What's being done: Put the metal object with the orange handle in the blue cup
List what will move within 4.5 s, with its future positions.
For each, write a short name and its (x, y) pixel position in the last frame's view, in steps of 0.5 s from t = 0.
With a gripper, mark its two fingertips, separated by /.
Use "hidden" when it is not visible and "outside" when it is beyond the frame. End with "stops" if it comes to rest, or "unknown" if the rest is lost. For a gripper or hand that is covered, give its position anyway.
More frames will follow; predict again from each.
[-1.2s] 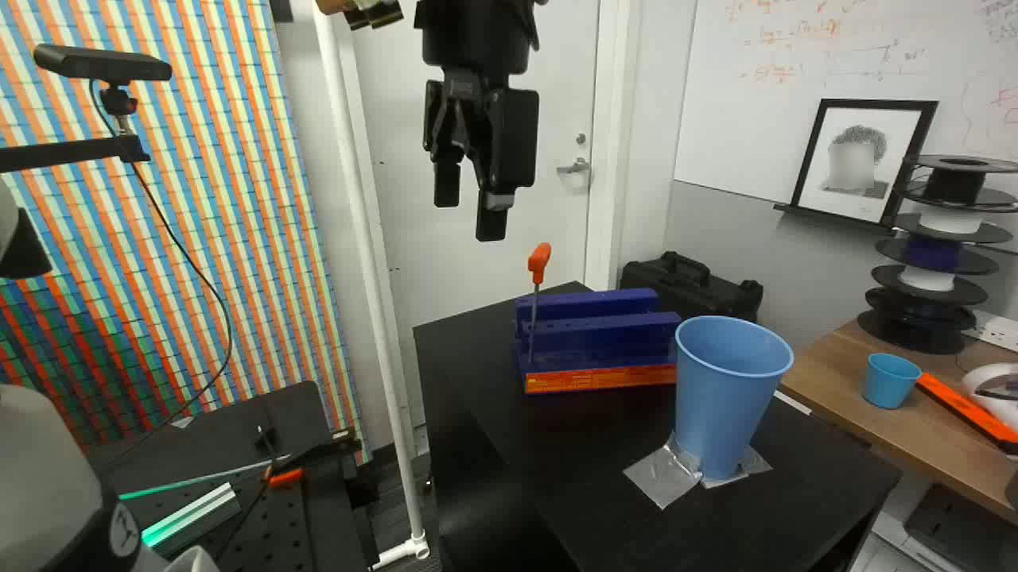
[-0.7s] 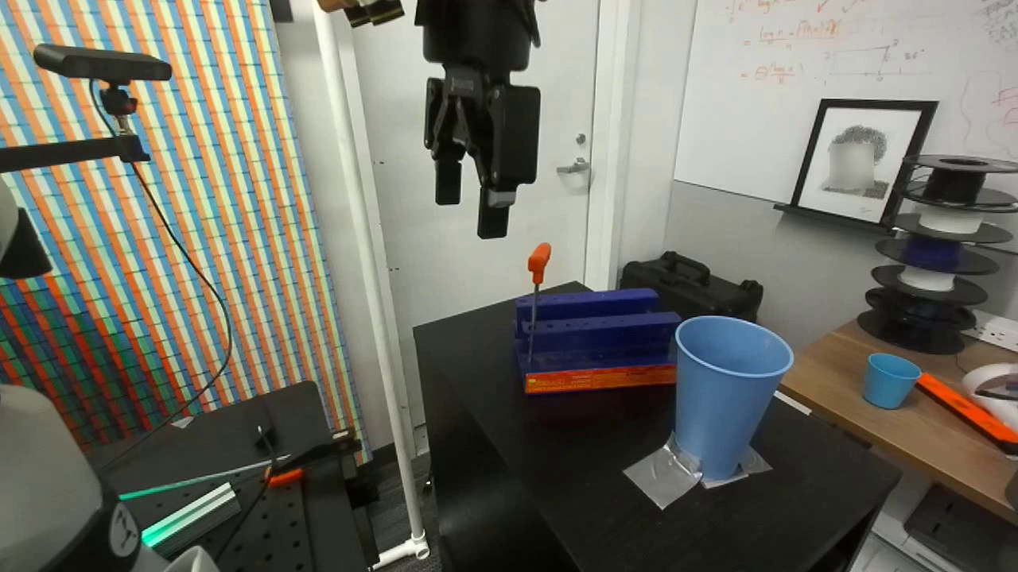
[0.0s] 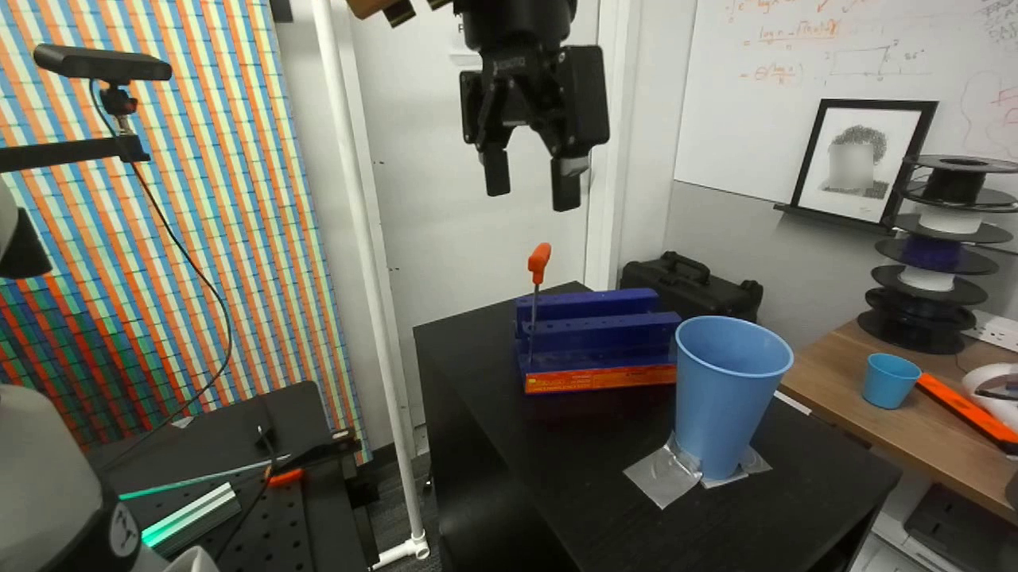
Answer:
orange-handled hex key: (536, 288) (536, 288) (536, 288) (536, 288) (537, 290) (557, 262) (596, 196) (694, 179) (735, 247) (706, 326)
blue and orange tool rack: (596, 342) (596, 342) (596, 342) (596, 342) (596, 342) (610, 339) (620, 336) stops
gripper: (565, 210)/(501, 198) (575, 201)/(507, 191) (567, 242)/(497, 224) (560, 268)/(503, 252) (543, 285)/(525, 280) (564, 265)/(546, 262) (592, 179)/(572, 178) (733, 111)/(702, 118) (741, 207)/(713, 208) (735, 247)/(673, 241)

